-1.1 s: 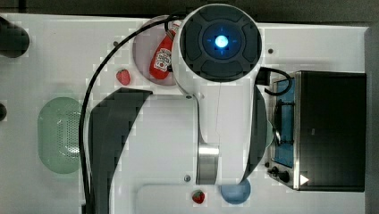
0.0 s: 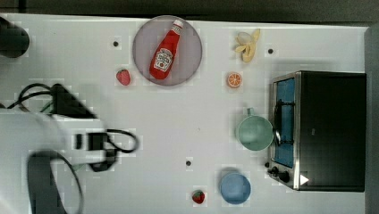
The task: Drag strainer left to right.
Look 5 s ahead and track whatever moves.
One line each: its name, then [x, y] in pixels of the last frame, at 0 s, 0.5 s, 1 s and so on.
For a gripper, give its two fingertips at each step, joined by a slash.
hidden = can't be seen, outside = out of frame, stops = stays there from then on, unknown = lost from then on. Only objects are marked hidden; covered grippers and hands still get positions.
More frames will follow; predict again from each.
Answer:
green oval strainer: [65, 135] [65, 135] [67, 136] [74, 136] [81, 135] [87, 132] [115, 132] [142, 127] [167, 122] [186, 123] [196, 124]
gripper: [109, 152]/[81, 125] [72, 168]/[60, 142] [67, 148]/[63, 120] [91, 153]/[91, 129] [101, 152]/[101, 128] [111, 146]/[111, 122] [136, 147]/[137, 124] [162, 139]/[164, 115] [184, 138]/[185, 115] [203, 139]/[204, 115] [211, 137]/[212, 114]

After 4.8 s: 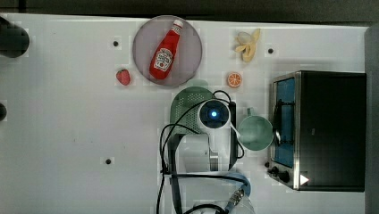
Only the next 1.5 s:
gripper: [211, 140]/[211, 116] [214, 139]/[215, 115] [216, 140]/[208, 113] [210, 154]/[187, 116]

